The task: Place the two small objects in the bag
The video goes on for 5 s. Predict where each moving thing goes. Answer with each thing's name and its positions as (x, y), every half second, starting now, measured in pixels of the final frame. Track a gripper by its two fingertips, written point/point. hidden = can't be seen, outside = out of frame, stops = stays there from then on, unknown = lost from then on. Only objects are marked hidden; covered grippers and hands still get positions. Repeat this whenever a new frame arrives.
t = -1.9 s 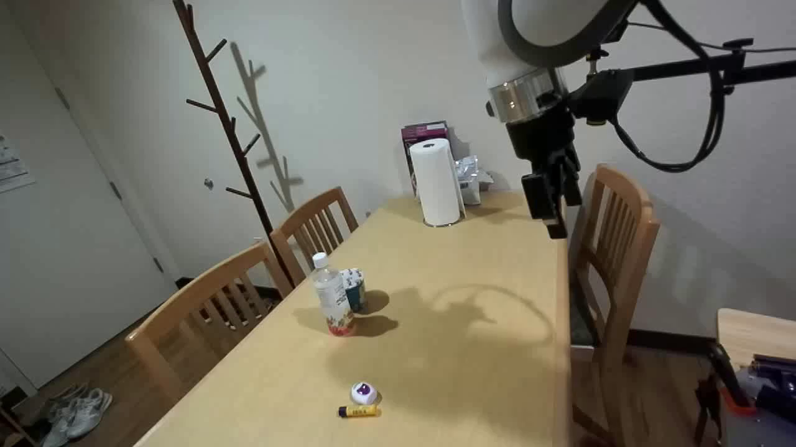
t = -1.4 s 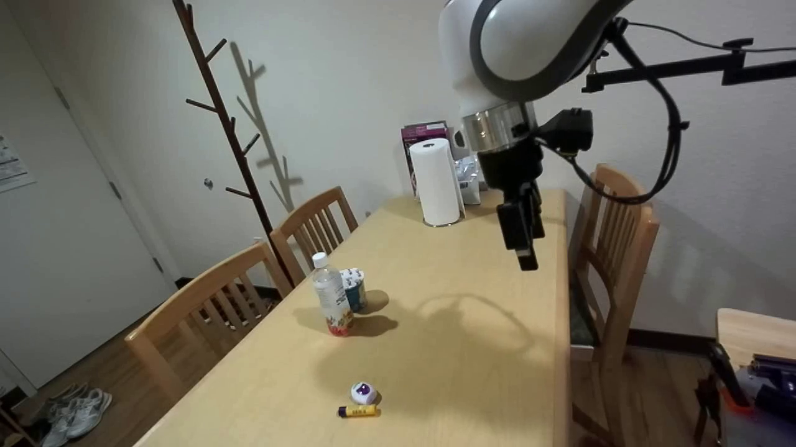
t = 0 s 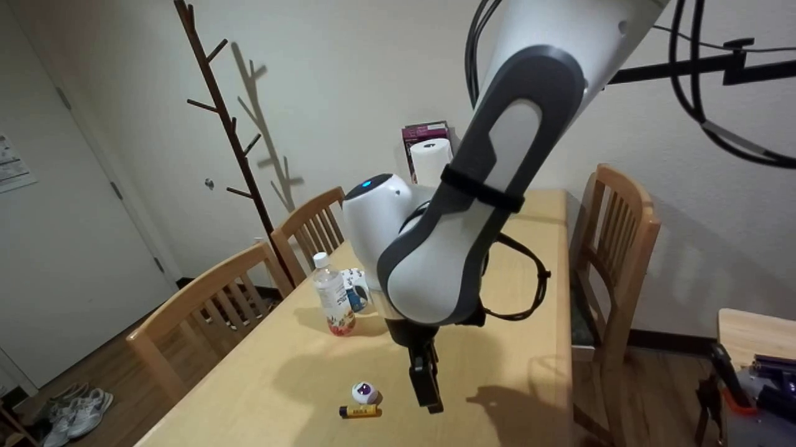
gripper: (433, 362)/(436, 406) (422, 364)/(414, 409) (399, 382)/(372, 422) (397, 369)/(370, 407) (383, 366)/(355, 403) (386, 364)/(354, 398) (398, 380)/(363, 409) (397, 379)/(363, 410) (395, 372)/(369, 412) (385, 370)/(371, 418) (376, 371)/(370, 418)

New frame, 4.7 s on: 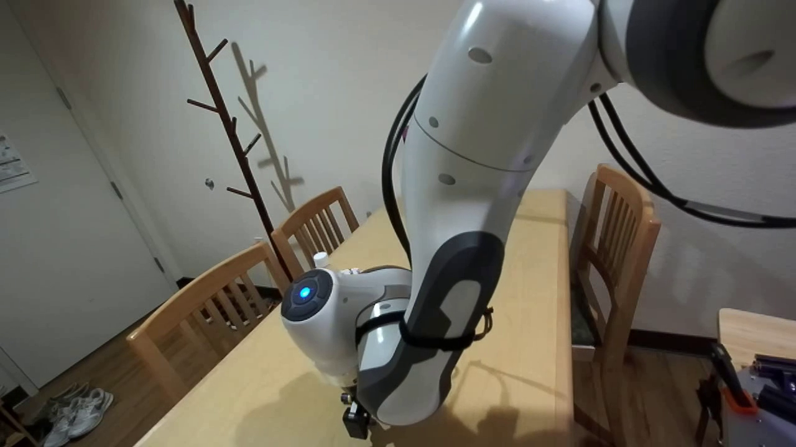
gripper: (382, 371)/(372, 420) (373, 365)/(367, 412) (371, 365)/(365, 411) (372, 363)/(366, 407) (366, 375)/(363, 405) (361, 381)/(359, 401) (343, 391)/(341, 413) outside outside outside outside

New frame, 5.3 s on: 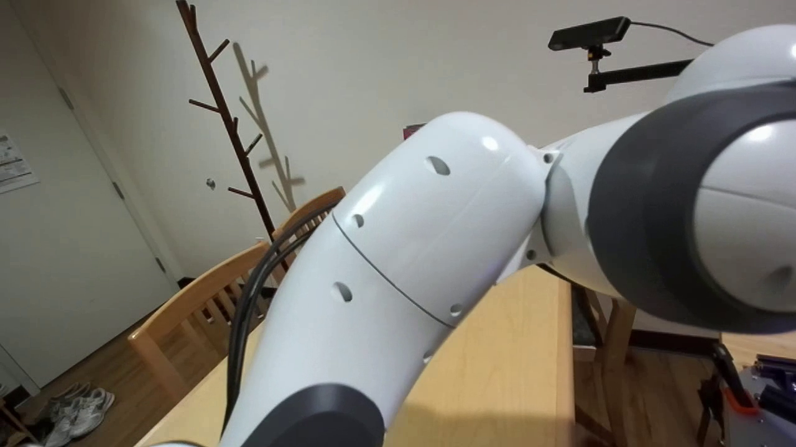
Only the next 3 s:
gripper: outside outside outside outside outside outside (289, 412)/outside

